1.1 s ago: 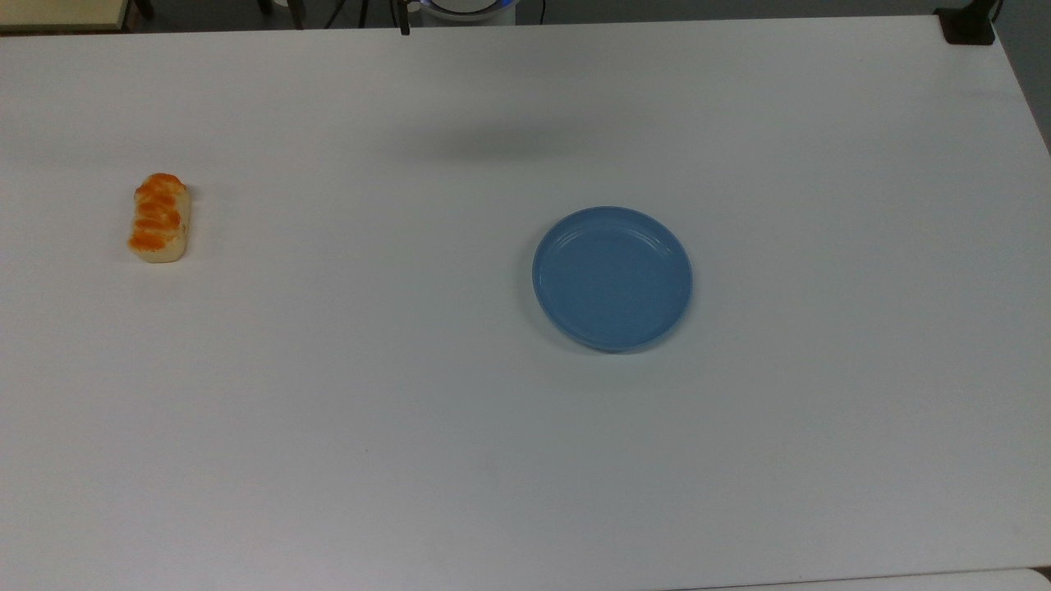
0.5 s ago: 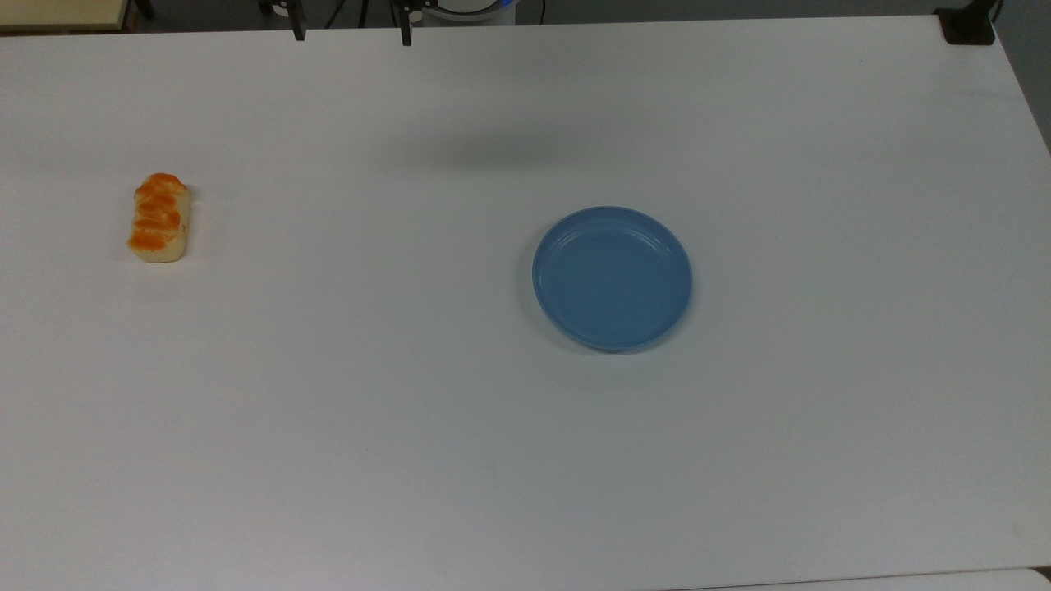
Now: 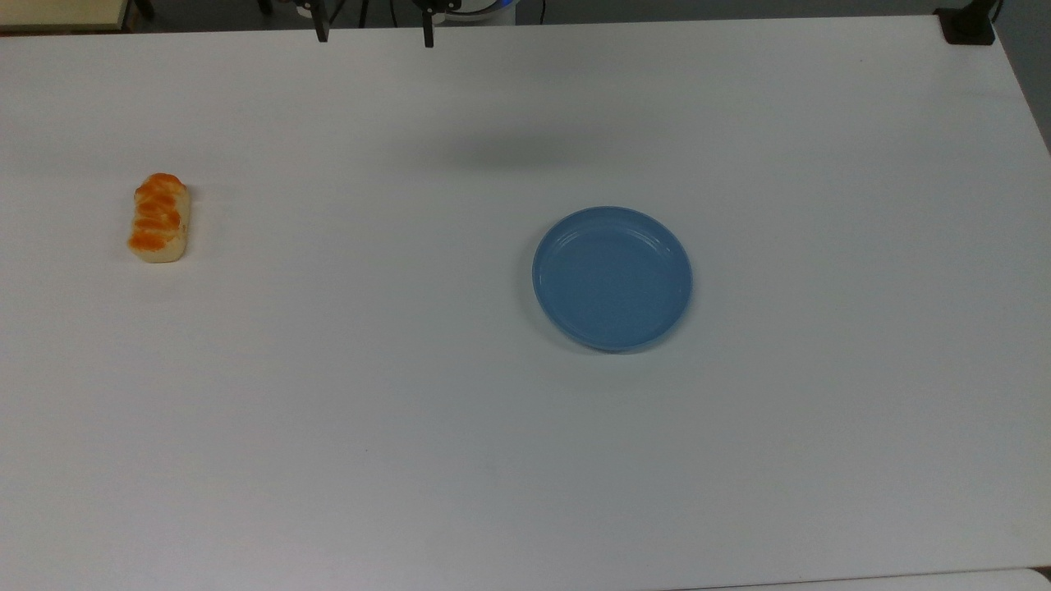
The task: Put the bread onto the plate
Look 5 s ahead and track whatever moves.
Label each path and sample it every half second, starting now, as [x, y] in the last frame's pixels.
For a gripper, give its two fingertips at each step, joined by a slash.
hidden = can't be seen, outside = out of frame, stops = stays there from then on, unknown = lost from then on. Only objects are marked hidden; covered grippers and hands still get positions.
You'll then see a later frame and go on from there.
toasted bread roll: [159, 218] [159, 218] [159, 218] [159, 218] [159, 218] [159, 218] [170, 221] [365, 214] [557, 225] [609, 250] [620, 280]
gripper: [327, 37]/[423, 42] [328, 39]/[423, 44] [321, 28]/[414, 24] [205, 14]/[295, 8] [144, 140]/[220, 142] [121, 212]/[192, 221] [150, 226]/[177, 229] [338, 219]/[360, 224] [556, 224]/[577, 232] [601, 254]/[620, 263] [601, 274]/[639, 294]

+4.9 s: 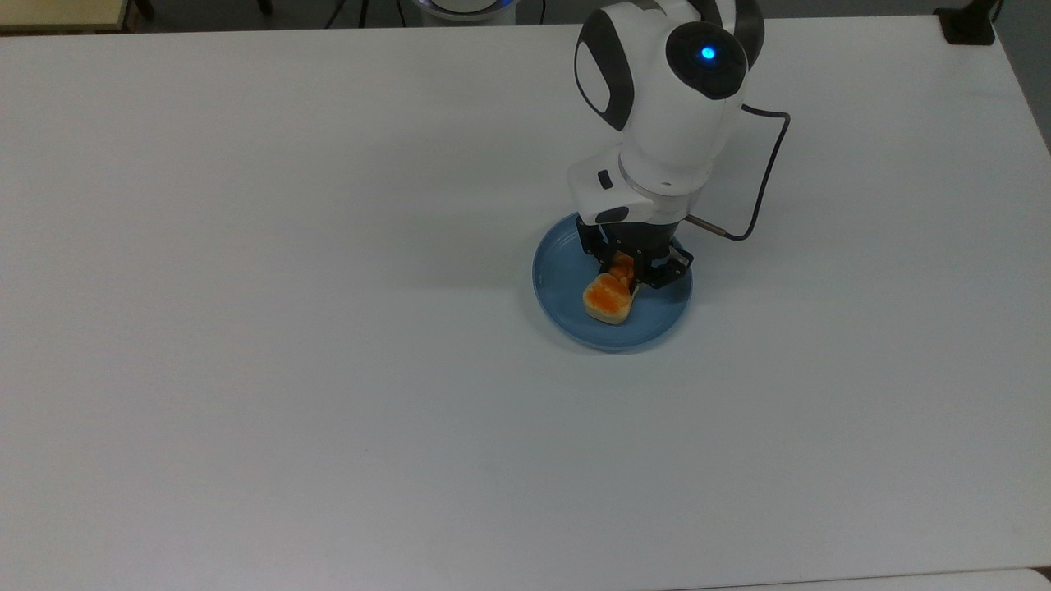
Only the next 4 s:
gripper: [606, 277]/[632, 291] [536, 202]/[606, 239] [473, 143]/[549, 175] [473, 143]/[549, 175] [445, 131]/[525, 158] outside [298, 28]/[390, 37] [322, 40]/[413, 49] [319, 40]/[411, 48]

